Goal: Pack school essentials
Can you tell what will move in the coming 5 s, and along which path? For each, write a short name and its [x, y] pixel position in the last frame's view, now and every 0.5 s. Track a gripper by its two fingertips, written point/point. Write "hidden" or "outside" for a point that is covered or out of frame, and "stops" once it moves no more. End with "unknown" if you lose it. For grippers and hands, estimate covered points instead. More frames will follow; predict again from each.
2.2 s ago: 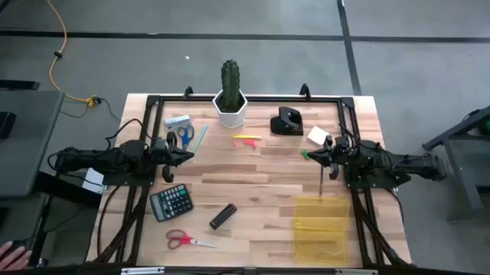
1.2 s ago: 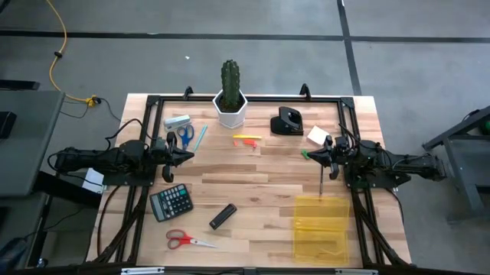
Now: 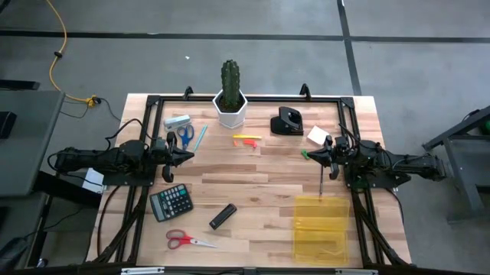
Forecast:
robot's left gripper: [194, 156]/[194, 156] [194, 156]/[194, 156] [194, 156]/[194, 156] [194, 156]/[194, 156] [175, 138]/[175, 138] [190, 135]/[190, 135] [195, 137]/[195, 137] stops
robot's right gripper: [306, 155]/[306, 155] [306, 155]/[306, 155] [310, 145]/[310, 145] [321, 130]/[321, 130] [305, 131]/[305, 131] [304, 131]/[304, 131] [312, 155]/[314, 155] [318, 171]/[327, 169] [317, 174]/[326, 173] [320, 179]/[329, 179] [321, 180]/[326, 181]

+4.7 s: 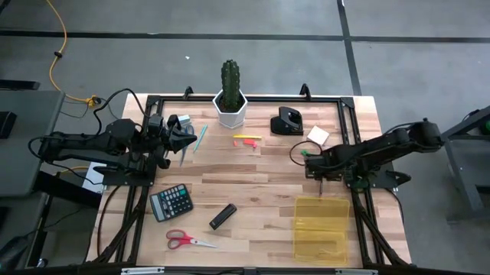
dark pencil with red eraser: [322, 181] [323, 180] [298, 167] [279, 155] [273, 147] [273, 154] [301, 195] [328, 220] [331, 219] [325, 217] [321, 222]
robot's left gripper: [197, 138]/[197, 138] [197, 138]/[197, 138] [197, 138]/[197, 138] [199, 137]/[199, 137] [208, 135]/[208, 138] stops
robot's right gripper: [319, 179]/[327, 179] [323, 179]/[324, 179] [308, 169]/[309, 169] [271, 152]/[271, 152] [272, 149]/[272, 149] [271, 150]/[271, 150] [294, 207]/[294, 207] [335, 222]/[335, 222] [323, 216]/[323, 216] stops

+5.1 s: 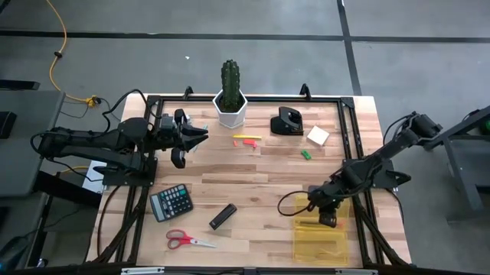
robot's left gripper: [208, 132]/[208, 136] [208, 132]/[208, 135] [208, 131]/[208, 134] [208, 132]/[208, 136] [208, 132]/[208, 136] [208, 132]/[208, 136] [208, 132]/[208, 136] [207, 126]/[208, 129] [197, 116]/[203, 121] [195, 129]/[202, 134] [196, 137]/[202, 140]
robot's right gripper: [322, 219]/[323, 213] [309, 207]/[308, 202] [290, 170]/[290, 165] [286, 157]/[288, 150] [287, 154]/[288, 147] stops

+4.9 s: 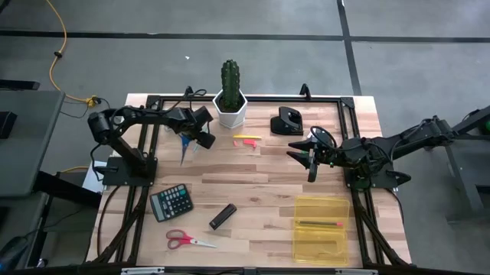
light teal pen: [200, 138] [200, 138] [203, 135] [213, 134] [226, 143] [242, 158] [256, 162] [268, 163] [278, 158] [287, 152] [297, 145]
robot's left gripper: [196, 137]/[202, 140] [200, 141]/[200, 142] [202, 137]/[203, 137] [214, 132]/[214, 132] [229, 148]/[229, 148] [242, 161]/[242, 161] [261, 164]/[261, 164] [270, 168]/[270, 168] [270, 166]/[270, 166] [242, 143]/[243, 151] [206, 140]/[205, 148]
robot's right gripper: [286, 152]/[288, 145] [286, 152]/[288, 145] [287, 152]/[288, 145] [287, 152]/[288, 146] [286, 154]/[288, 147] [273, 162]/[273, 155] [264, 167]/[264, 159] [263, 167]/[263, 158] [263, 163]/[263, 162] [281, 152]/[281, 151] [293, 141]/[293, 141]

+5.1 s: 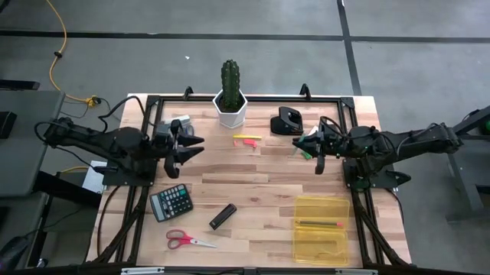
light teal pen: [299, 144] [299, 144] [289, 186] [309, 205] [320, 212] [314, 215] [314, 221] stops
robot's left gripper: [204, 140]/[204, 148] [204, 140]/[204, 148] [204, 140]/[204, 148] [204, 138]/[204, 146] [204, 138]/[205, 146] [205, 139]/[205, 147] [205, 139]/[205, 147] [205, 139]/[205, 147] [204, 138]/[205, 147] [205, 143]/[205, 150] [190, 221]/[187, 228]
robot's right gripper: [292, 142]/[293, 141] [292, 143]/[292, 142] [283, 189]/[283, 188] [310, 217]/[310, 217] [314, 211]/[315, 210] [316, 214]/[317, 209] [298, 194]/[298, 185] [263, 159]/[264, 149] [259, 158]/[259, 149] stops

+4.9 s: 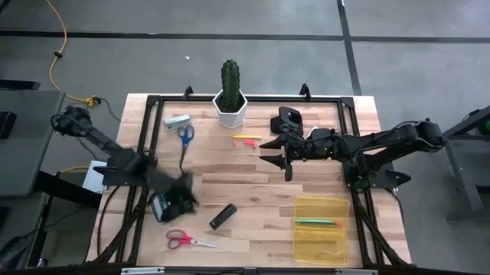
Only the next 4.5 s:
red-handled scissors: [186, 240] [186, 240] [186, 240] [186, 240] [188, 225] [193, 187] [197, 150] [216, 128] [238, 126] [243, 129]
robot's left gripper: [198, 208]/[195, 215] [181, 229]/[180, 237] [178, 226]/[176, 233] [177, 226]/[175, 233] [176, 226]/[175, 233] [173, 231]/[173, 232] [194, 161]/[194, 161] [209, 126]/[209, 127] [232, 128]/[233, 128] [234, 132]/[234, 132]
robot's right gripper: [259, 157]/[259, 148] [259, 155]/[260, 146] [259, 156]/[260, 147] [260, 156]/[260, 147] [260, 156]/[260, 147] [260, 156]/[260, 147] [259, 156]/[259, 147] [261, 132]/[264, 127] [243, 127]/[248, 121] [243, 121]/[248, 116]

